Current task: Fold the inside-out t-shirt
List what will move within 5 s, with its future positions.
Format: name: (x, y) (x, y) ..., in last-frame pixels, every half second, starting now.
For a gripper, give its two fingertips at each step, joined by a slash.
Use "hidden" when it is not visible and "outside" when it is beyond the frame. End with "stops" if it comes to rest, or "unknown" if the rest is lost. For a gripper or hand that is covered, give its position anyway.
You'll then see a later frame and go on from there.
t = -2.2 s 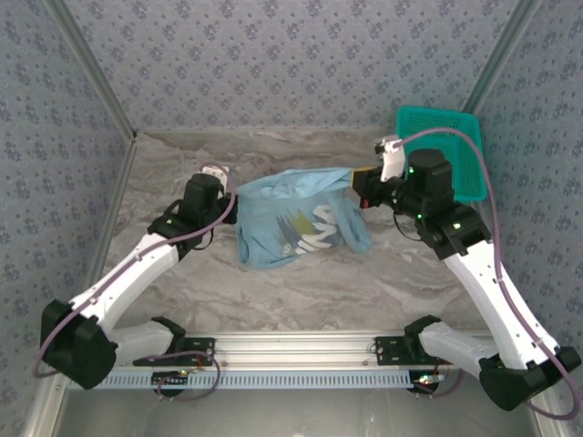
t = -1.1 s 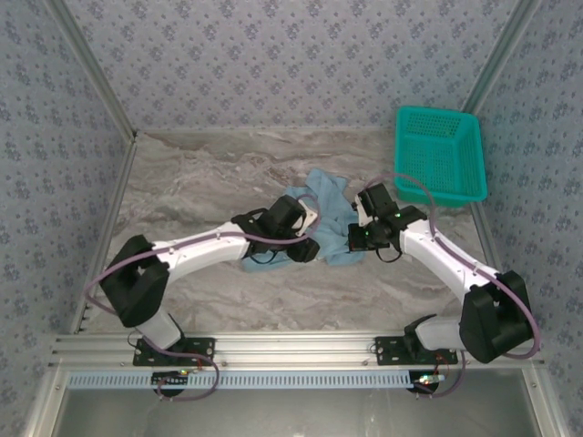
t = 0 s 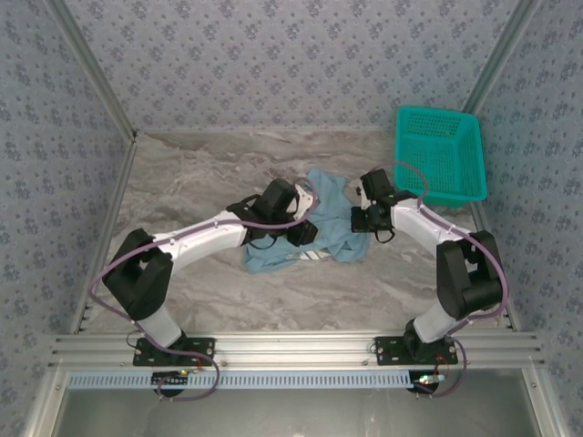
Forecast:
light blue t-shirt: (306, 227) (306, 227) (306, 227) (305, 226) (302, 226) (293, 225) (291, 226) (287, 224) (275, 219) (266, 217) (266, 224)
robot's left gripper: (309, 230)/(315, 233) (311, 242)/(319, 247) (318, 241)/(322, 243) (301, 224)/(301, 224) (253, 202)/(253, 202) (207, 206)/(207, 206) (204, 210)/(204, 210) (204, 211)/(204, 211) (190, 193)/(190, 193) (162, 182)/(162, 182) (162, 200)/(162, 200)
robot's right gripper: (359, 224)/(359, 224) (358, 224)/(359, 224) (358, 224)/(359, 224) (355, 211)/(356, 211) (307, 206)/(312, 204) (335, 203)/(354, 200) (327, 209)/(343, 206) (334, 215)/(339, 214) (380, 180)/(380, 180) (371, 192)/(372, 192) (345, 207)/(356, 207)

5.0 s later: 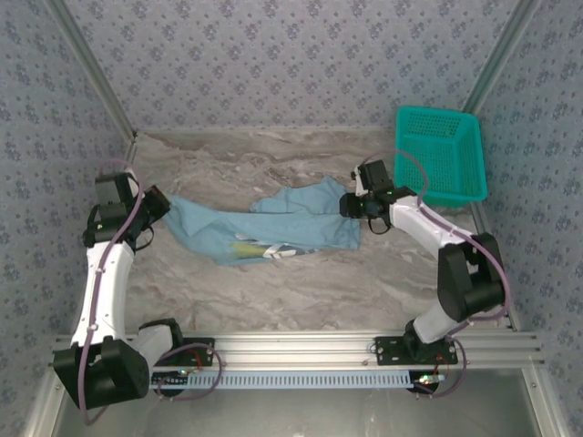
light blue t-shirt: (266, 224) (266, 224) (267, 224) (269, 226) (269, 229) (269, 229) (269, 229) (269, 229) (269, 229) (267, 222) (263, 212)
robot's right gripper: (344, 207)/(356, 207) (349, 223)/(358, 223) (363, 217)/(363, 217) (381, 239)/(386, 240) (354, 236)/(364, 238) (340, 234)/(350, 236) (339, 238)/(345, 238) (343, 235)/(345, 235) (341, 240)/(349, 241) (340, 240)/(345, 240) (347, 228)/(348, 228)

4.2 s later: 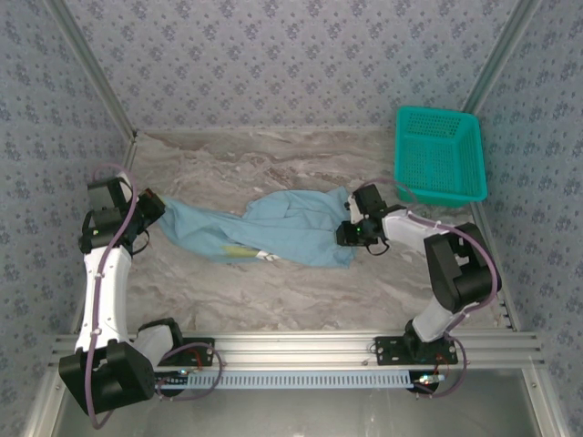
light blue t-shirt: (269, 229) (265, 218) (262, 208) (256, 191) (276, 191) (257, 143) (271, 177) (284, 212) (292, 232) stops
robot's left gripper: (158, 202)/(158, 202) (158, 202)/(158, 202) (159, 200)/(159, 200) (120, 149)/(120, 149) (48, 100)/(48, 100) (80, 20)/(80, 20) (104, 36)/(104, 36) (205, 258)/(205, 258) (208, 270)/(208, 270) (208, 265)/(208, 265) (209, 234)/(209, 234)
robot's right gripper: (340, 239)/(348, 239) (342, 240)/(343, 240) (355, 199)/(356, 199) (403, 131)/(404, 131) (494, 102)/(495, 102) (404, 38)/(405, 38) (407, 56)/(407, 56) (383, 232)/(383, 232) (398, 255)/(399, 255) (400, 255)/(400, 256) (401, 241)/(402, 241)

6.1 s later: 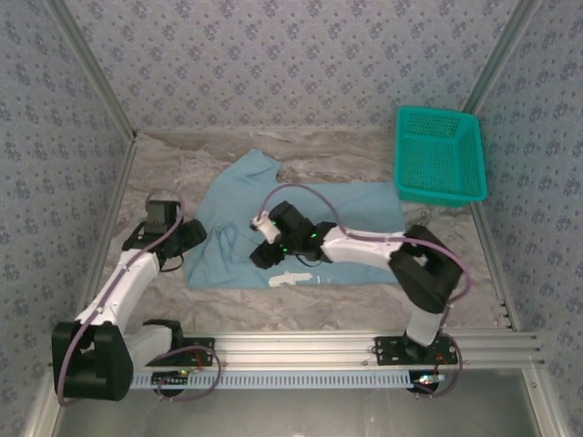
robot's left gripper: (181, 242)/(199, 232) (177, 251)/(195, 239) (181, 257)/(199, 245) (193, 271)/(206, 263) (197, 271)/(197, 271) (183, 284)/(197, 273) (197, 234)/(211, 227) (216, 229)/(223, 226) (219, 226)/(220, 225) (208, 228)/(216, 225) (212, 233)/(216, 232)
robot's right gripper: (254, 255)/(266, 242) (232, 261)/(238, 249) (243, 241)/(243, 241) (264, 211)/(264, 211) (273, 216)/(274, 216) (272, 214)/(280, 212) (294, 215)/(302, 212) (299, 222)/(308, 219) (299, 222)/(308, 219) (279, 222)/(288, 219) (260, 225)/(269, 224)

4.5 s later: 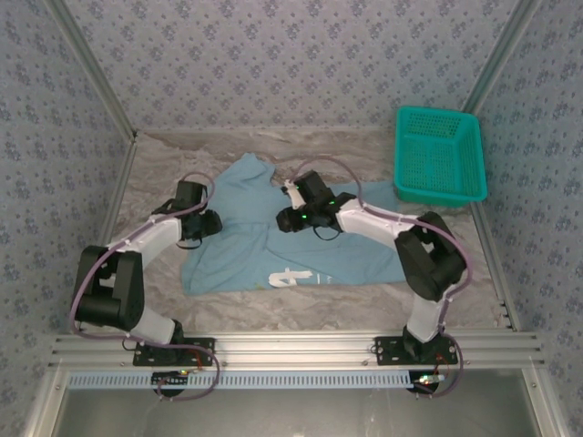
light blue t-shirt: (290, 231) (290, 231) (289, 231) (289, 231) (289, 231) (296, 228) (301, 227) (299, 228) (291, 235) (281, 242) (276, 243)
robot's left gripper: (208, 228)/(216, 225) (212, 233)/(216, 232) (203, 230)/(204, 230) (198, 227)/(214, 221) (209, 265)/(224, 258) (207, 254)/(222, 247) (201, 239)/(219, 230) (223, 213)/(239, 206) (210, 234)/(225, 226) (191, 234)/(206, 224) (192, 198)/(208, 188)
robot's right gripper: (280, 222)/(289, 219) (260, 225)/(269, 223) (272, 221)/(276, 220) (309, 214)/(319, 211) (372, 253)/(385, 256) (389, 251)/(399, 259) (370, 231)/(385, 236) (358, 216)/(372, 220) (347, 227)/(360, 229) (338, 224)/(352, 226) (359, 187)/(376, 189)

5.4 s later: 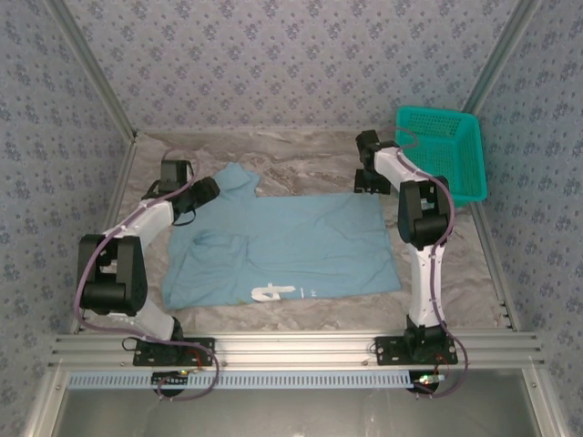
robot's left gripper: (197, 198)/(213, 188) (204, 187)/(221, 180) (219, 166)/(236, 164) (232, 173)/(250, 176) (234, 173)/(249, 177) (239, 178)/(250, 181) (245, 177)/(246, 177) (233, 169)/(233, 169) (223, 161)/(235, 162) (216, 162)/(227, 162) (222, 169)/(231, 169)

